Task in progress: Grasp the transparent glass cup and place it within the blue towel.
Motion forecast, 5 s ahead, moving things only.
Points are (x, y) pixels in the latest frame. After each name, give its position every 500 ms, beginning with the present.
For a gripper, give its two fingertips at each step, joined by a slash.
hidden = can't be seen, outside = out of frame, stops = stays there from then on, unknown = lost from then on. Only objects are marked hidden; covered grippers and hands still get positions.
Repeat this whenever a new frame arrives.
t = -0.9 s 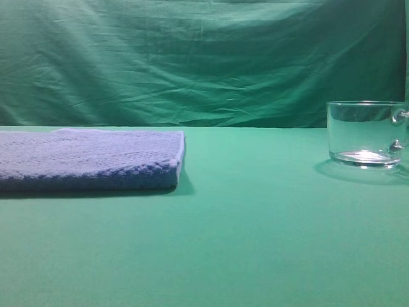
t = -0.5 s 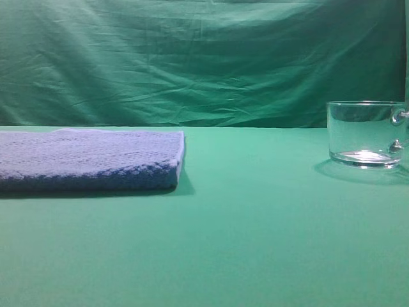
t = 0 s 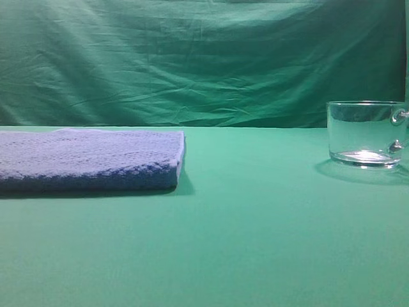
transparent glass cup: (369, 134) (369, 134) (369, 134) (369, 134) (369, 134) (369, 134) (350, 129) (210, 79) (118, 89) (93, 118) (94, 118)
black robot gripper: outside outside outside outside outside (374, 127)/(408, 128) (377, 135)/(394, 135) (232, 80)/(245, 80) (138, 91)/(149, 90) (108, 103)/(135, 102) outside

